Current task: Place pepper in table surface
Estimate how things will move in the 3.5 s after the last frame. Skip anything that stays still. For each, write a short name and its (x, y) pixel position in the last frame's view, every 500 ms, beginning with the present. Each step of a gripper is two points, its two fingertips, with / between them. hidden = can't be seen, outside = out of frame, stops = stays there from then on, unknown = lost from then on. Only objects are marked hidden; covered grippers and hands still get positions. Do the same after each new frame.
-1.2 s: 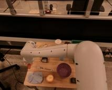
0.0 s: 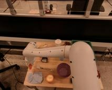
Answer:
small red pepper: (30, 66) (31, 66) (31, 66) (32, 66) (32, 66) (33, 66) (33, 67) (34, 67)
robot's right gripper: (30, 66)/(29, 66) (30, 67)/(29, 67) (31, 67)/(30, 67) (31, 67)/(30, 67) (32, 66)/(30, 66) (37, 66)/(27, 66) (38, 66)/(26, 66) (36, 65)/(28, 66)

